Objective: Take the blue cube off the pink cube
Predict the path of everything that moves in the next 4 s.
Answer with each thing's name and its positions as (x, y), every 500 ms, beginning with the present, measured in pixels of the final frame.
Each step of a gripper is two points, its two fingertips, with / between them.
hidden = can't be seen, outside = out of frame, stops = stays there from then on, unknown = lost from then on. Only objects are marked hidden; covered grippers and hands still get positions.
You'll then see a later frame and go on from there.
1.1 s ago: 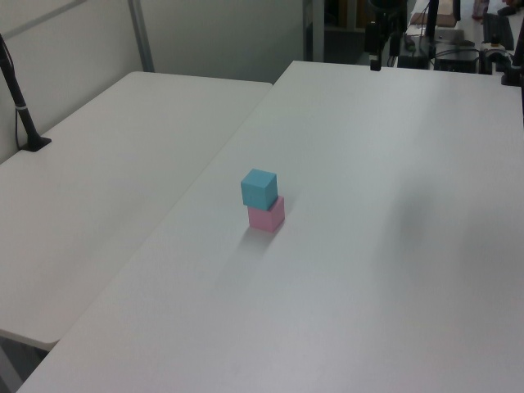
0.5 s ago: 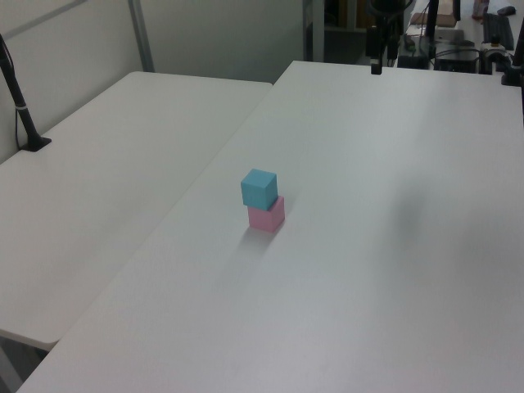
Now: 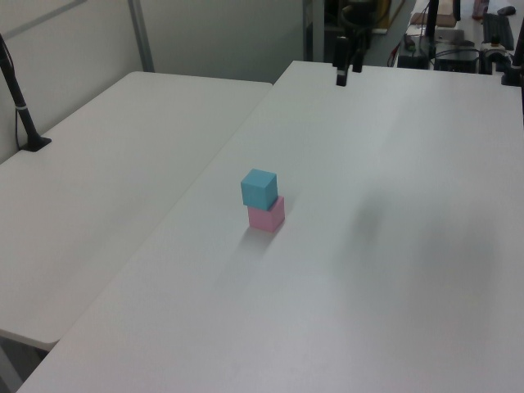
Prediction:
blue cube: (260, 189) (260, 189) (260, 189) (260, 188) (262, 177) (299, 147) (371, 140) (389, 167) (399, 177)
gripper: (356, 73)/(341, 86) (297, 123)/(280, 137) (278, 156)/(259, 174) (269, 167)/(252, 187) (264, 173)/(254, 186) (292, 118)/(285, 130) (384, 126)/(383, 139) (393, 153)/(393, 166) (390, 160)/(388, 178)

